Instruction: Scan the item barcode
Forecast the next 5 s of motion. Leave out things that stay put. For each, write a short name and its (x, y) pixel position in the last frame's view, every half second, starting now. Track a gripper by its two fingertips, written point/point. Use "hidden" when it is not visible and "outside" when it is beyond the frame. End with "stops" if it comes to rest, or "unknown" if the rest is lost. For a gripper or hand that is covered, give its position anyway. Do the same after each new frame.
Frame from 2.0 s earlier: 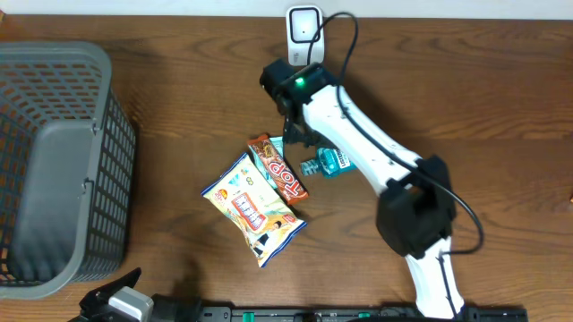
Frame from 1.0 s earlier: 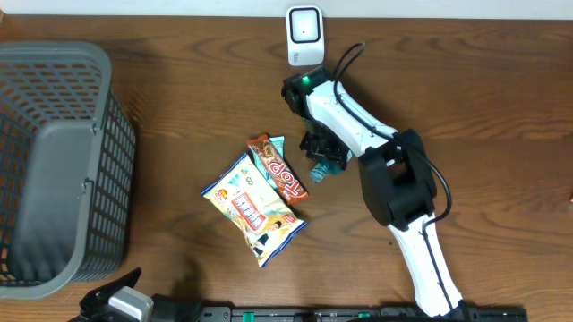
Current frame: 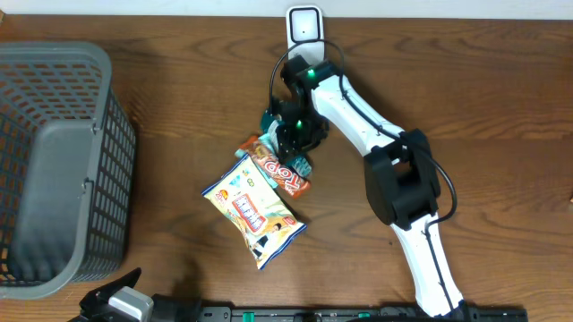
teal mouthwash bottle: (284, 143) (282, 143) (299, 135) (315, 127) stops
yellow snack bag: (253, 212) (251, 224) stops
robot's right gripper: (285, 162)/(293, 159) (290, 163)/(300, 160) (317, 148)/(328, 144) (314, 148)/(337, 141) (313, 152)/(345, 141) (310, 119)/(355, 108) (323, 141)/(362, 132) (353, 169)/(401, 149) (326, 154)/(366, 142) (307, 142)/(342, 129) (307, 142)/(336, 129)

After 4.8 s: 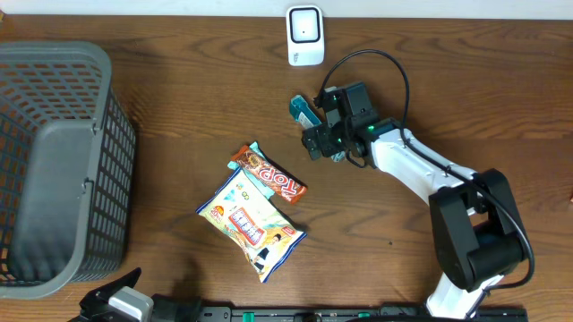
teal mouthwash bottle: (315, 127) (315, 127) (319, 121) (311, 136) (303, 152) (295, 163) (300, 174) (302, 172) (308, 137) (315, 80) (327, 34)
robot's right gripper: (304, 140)/(338, 126) (315, 143)/(332, 135) (323, 139)/(329, 135) (321, 147)/(328, 143) (307, 173)/(312, 169) (306, 191)/(308, 184) (311, 204)/(314, 198) (313, 205)/(315, 197) (316, 155)/(322, 146) (323, 86)/(333, 80) (324, 48)/(334, 43)

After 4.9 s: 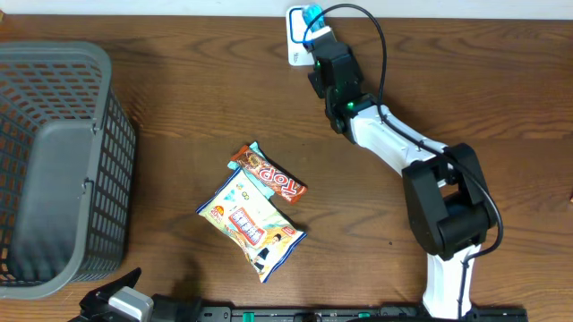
teal mouthwash bottle: (321, 34) (354, 35) (387, 37) (449, 52) hidden hidden (549, 129) stops
red chocolate bar: (269, 174) (269, 174) (269, 174) (269, 174) (269, 174) (269, 174) (269, 174) (269, 174) hidden (271, 156) (270, 154)
robot's right gripper: (327, 55)/(337, 50) (320, 38)/(329, 33) (362, 39)/(369, 34) (502, 103)/(513, 103) (529, 128)/(570, 142) (509, 95)/(545, 122) (338, 104)/(380, 111) (272, 170)/(300, 151) (262, 181)/(283, 159) (272, 170)/(285, 155) (284, 163)/(284, 163)

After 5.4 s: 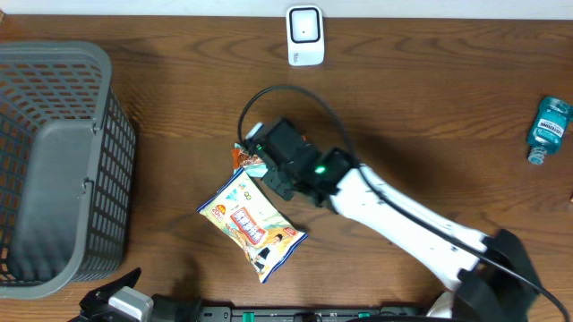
red chocolate bar: (269, 152) (269, 152) (270, 155) (271, 169) (267, 185) (264, 189) (264, 189) (271, 170) (281, 130) (282, 76) (280, 27)
robot's right gripper: (276, 166)/(278, 163) (271, 169)/(275, 160) (273, 164)/(280, 142) (278, 171)/(278, 171) (268, 196)/(268, 196) (264, 197)/(264, 197) (264, 197)/(264, 197) (275, 184)/(275, 184) (281, 137)/(281, 137) (278, 89)/(278, 89) (279, 27)/(279, 27)

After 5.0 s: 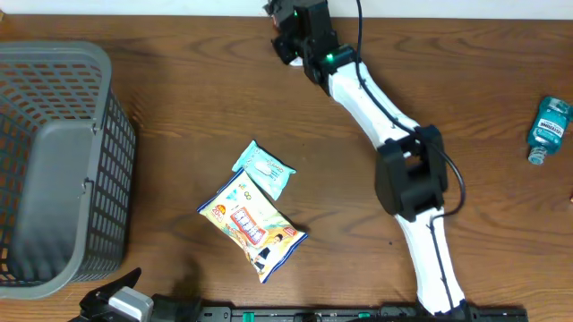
teal mouthwash bottle: (549, 129) (549, 129) (549, 129) (549, 129) (549, 129) (549, 129) (551, 131) hidden (564, 140) stops
red chocolate bar: (280, 23) hidden hidden (443, 98) (446, 100) (459, 101) (522, 118) (538, 131) stops
robot's right gripper: (280, 24)/(280, 24) (298, 13)/(298, 13) (333, 30)/(333, 30) (487, 62)/(487, 62) (457, 83)/(482, 94) (461, 106)/(461, 106) (524, 114)/(555, 134) (454, 43)/(495, 65) (296, 132)/(328, 125) (267, 177)/(298, 152) (272, 180)/(298, 150)

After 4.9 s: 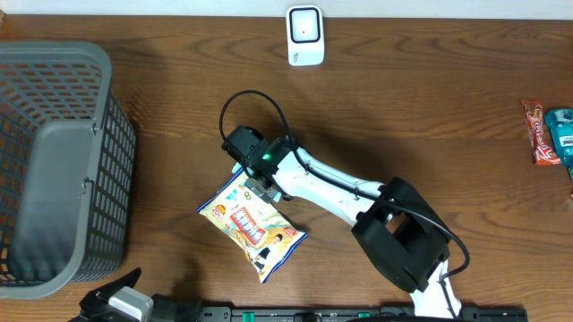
small light blue packet: (263, 171) (267, 163) (267, 163) (269, 163) (271, 164) (274, 168) (282, 178) (282, 178) (278, 177) hidden (294, 162)
robot's right gripper: (268, 183)/(295, 152) (277, 167)/(308, 140) (266, 183)/(284, 150) (267, 180)/(274, 159) (271, 178)/(275, 164) (278, 178)/(278, 178) (293, 163)/(298, 159) (274, 202)/(290, 172) (275, 193)/(285, 168) (289, 184)/(289, 183) (289, 164)/(289, 164)

